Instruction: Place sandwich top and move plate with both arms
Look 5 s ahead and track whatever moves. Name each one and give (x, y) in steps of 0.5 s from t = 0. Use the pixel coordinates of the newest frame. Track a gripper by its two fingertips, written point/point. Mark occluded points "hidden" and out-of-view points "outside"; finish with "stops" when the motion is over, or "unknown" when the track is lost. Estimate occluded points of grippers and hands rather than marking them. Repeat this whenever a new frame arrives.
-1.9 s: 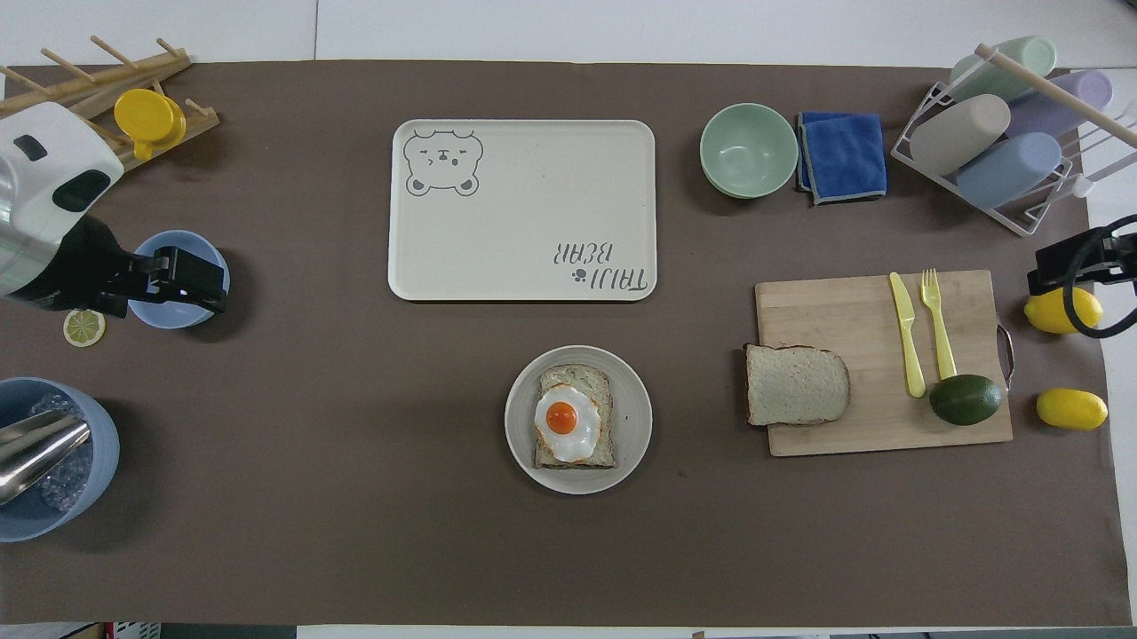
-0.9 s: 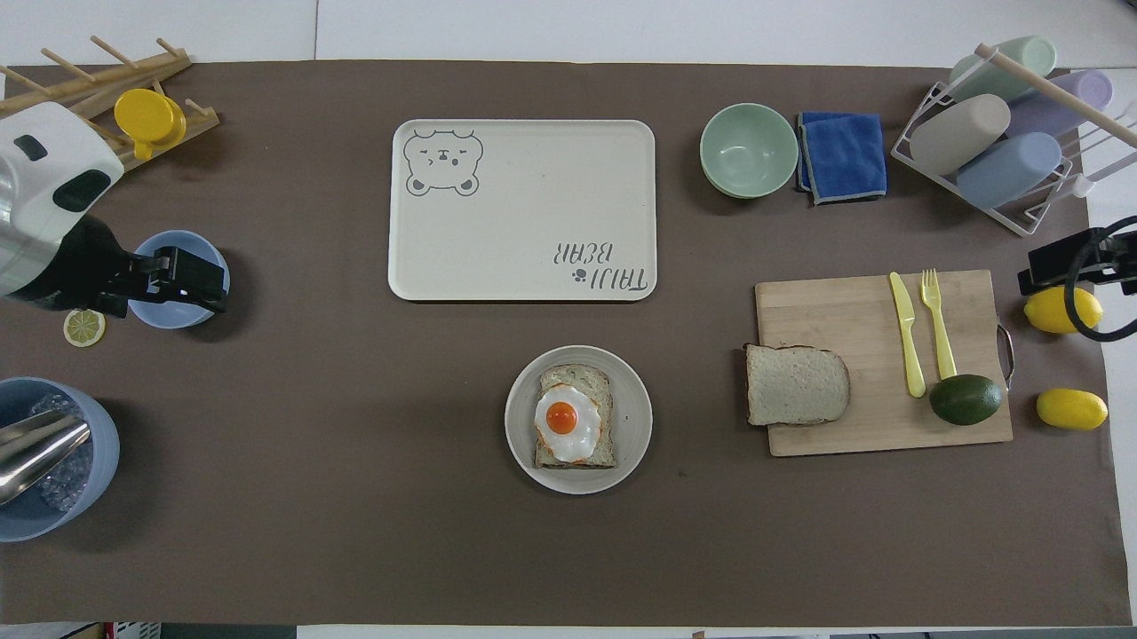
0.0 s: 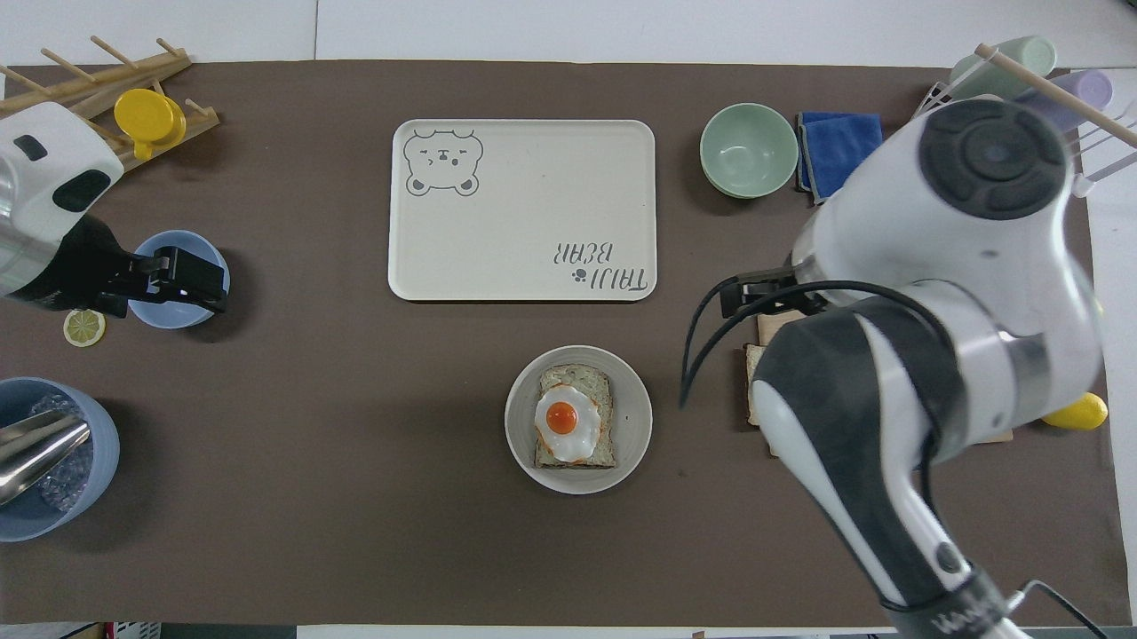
plain bread slice: (796, 385) (796, 385) (796, 385) (797, 385) (795, 385) (772, 384) (738, 377) (615, 404) (584, 412) stops
robot's left gripper: (216, 299)/(122, 305) (216, 299)/(122, 305) (216, 299)/(122, 305) (216, 299)/(122, 305) (216, 299)/(122, 305) (216, 299)/(122, 305) (216, 299)/(122, 305) (209, 298)/(115, 305) (206, 297)/(111, 305) stops
robot's right gripper: (759, 331)/(688, 341) (784, 366)/(718, 376) (800, 371)/(740, 383) (800, 376)/(744, 388) (783, 383)/(759, 387) (751, 384)/(742, 387) (660, 377)/(654, 379) (571, 415)/(566, 416) (558, 420)/(552, 421) (547, 420)/(541, 421) (558, 414)/(530, 422)

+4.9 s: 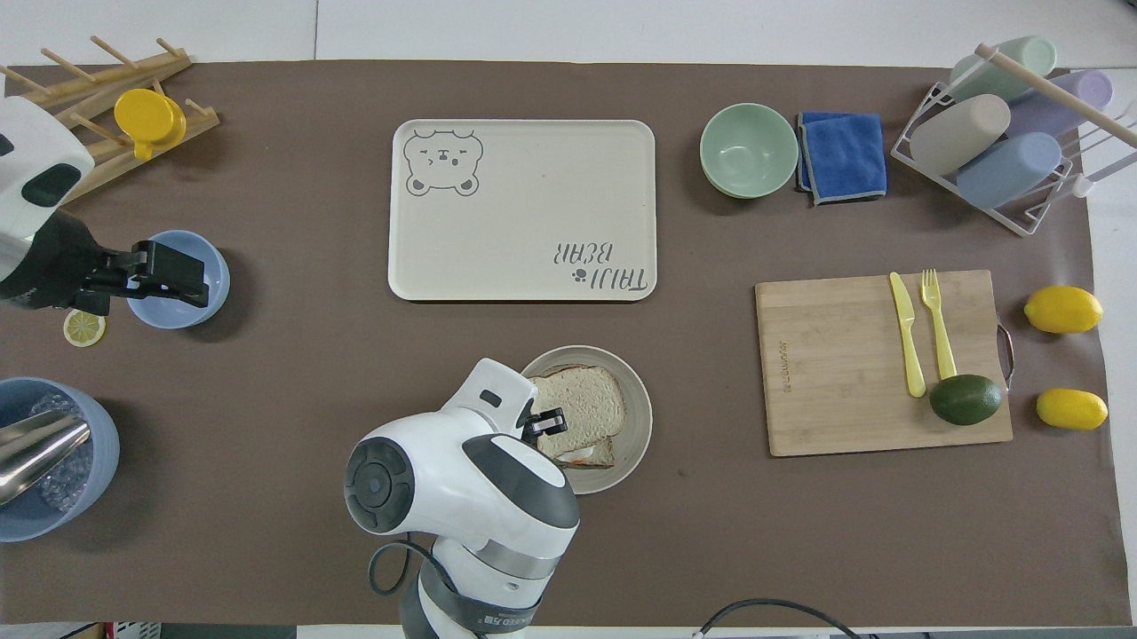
plain bread slice: (576, 410) hidden hidden (576, 410) (576, 410) (576, 410) (578, 409) (582, 411) (583, 412) (526, 274) (500, 186)
round white plate: (577, 419) (577, 419) (577, 419) (577, 419) (577, 419) (577, 419) (577, 419) (577, 423) (577, 424) (523, 292) (497, 207)
bread slice with fried egg: (574, 417) hidden hidden (574, 417) (574, 417) (574, 417) (574, 417) (573, 422) (572, 424) (518, 293) (492, 209)
robot's left gripper: (199, 295)/(105, 304) (205, 294)/(111, 303) (281, 326)/(197, 332) (460, 394)/(391, 400) (513, 418)/(452, 424) (524, 429)/(478, 434) (523, 433)/(494, 436) (515, 430)/(511, 431) (509, 421)/(506, 422) (420, 292)/(417, 293) (430, 218)/(427, 219)
robot's right gripper: (554, 415)/(532, 421) (576, 392)/(512, 404) (745, 305)/(664, 299) (955, 309)/(861, 296) (1031, 318)/(935, 306) (1064, 308)/(967, 302) (1066, 308)/(970, 312) stops

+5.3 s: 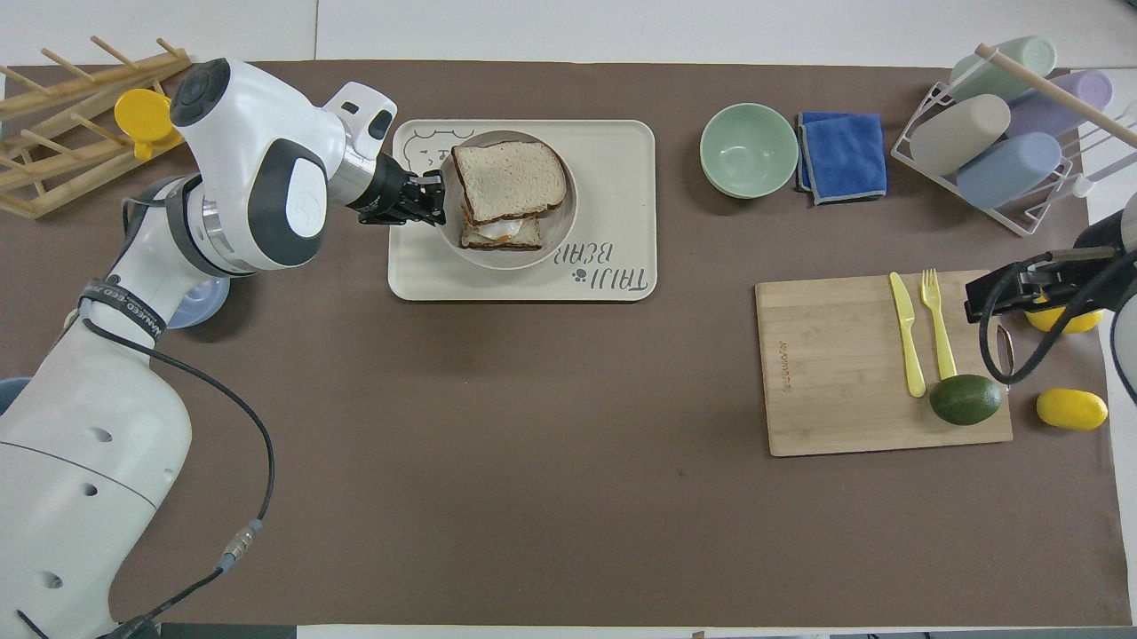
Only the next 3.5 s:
robot's left gripper: (438, 214)/(435, 215) (442, 222)/(439, 223) (444, 222)/(436, 225) (430, 202)/(377, 216) (285, 160)/(217, 178) (173, 218)/(79, 233) (192, 311)/(98, 323) (163, 298)/(64, 312)

